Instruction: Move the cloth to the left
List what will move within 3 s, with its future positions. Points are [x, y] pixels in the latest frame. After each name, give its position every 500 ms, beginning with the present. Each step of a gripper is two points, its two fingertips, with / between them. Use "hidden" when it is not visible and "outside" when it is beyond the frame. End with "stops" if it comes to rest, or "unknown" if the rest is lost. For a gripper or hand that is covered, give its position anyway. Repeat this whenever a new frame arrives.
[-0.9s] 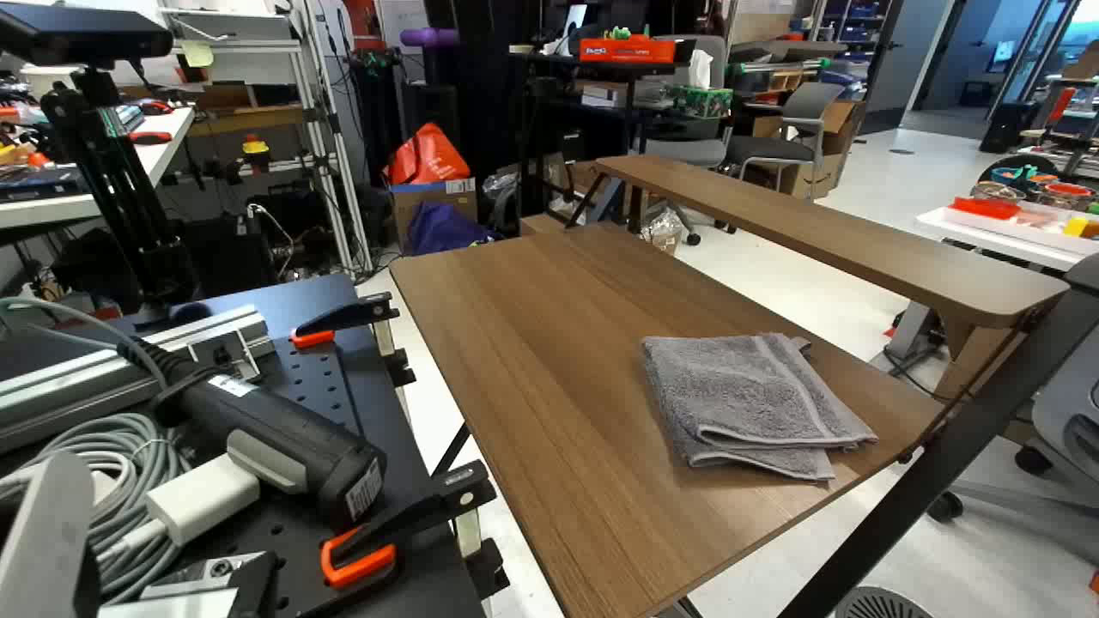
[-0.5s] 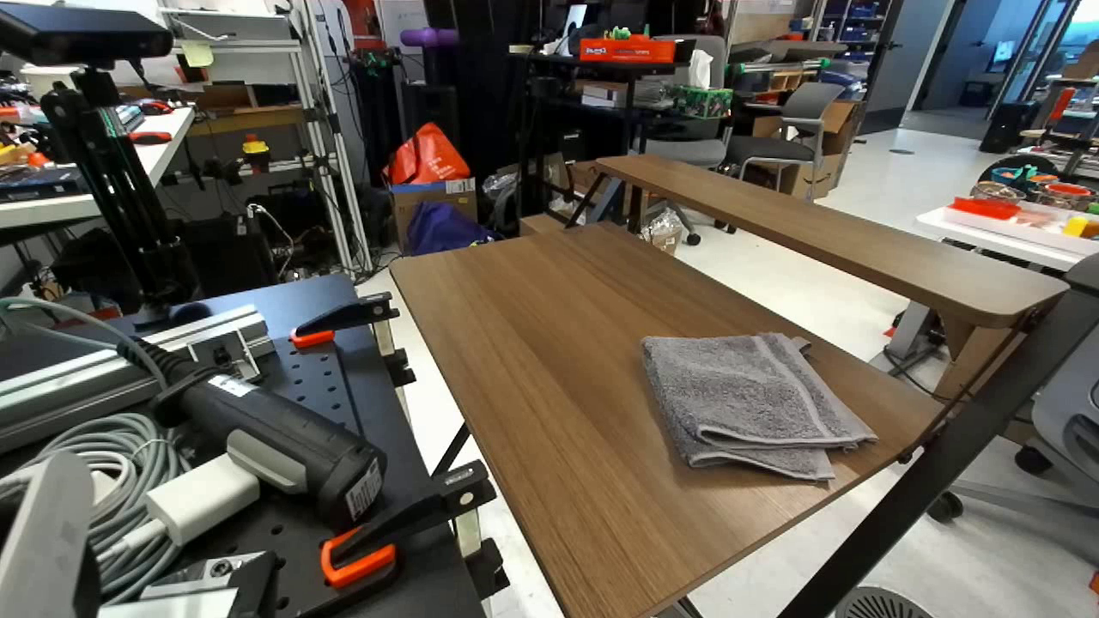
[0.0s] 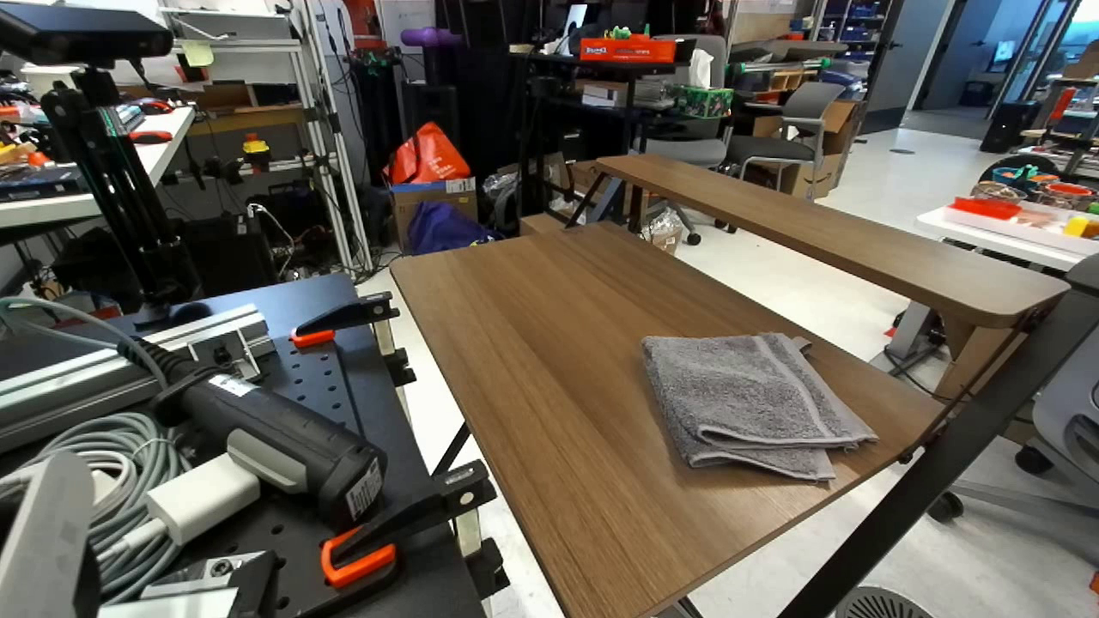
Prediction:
folded gray cloth: [750, 402] [750, 402] [750, 402] [750, 402] [750, 402] [711, 377] [643, 337]
gripper: [492, 46]/[469, 32] [615, 148]/[594, 113] [711, 299]/[696, 246] [744, 393]/[733, 334] [736, 418]/[727, 361] [685, 408]/[677, 358] [615, 370]/[606, 330]

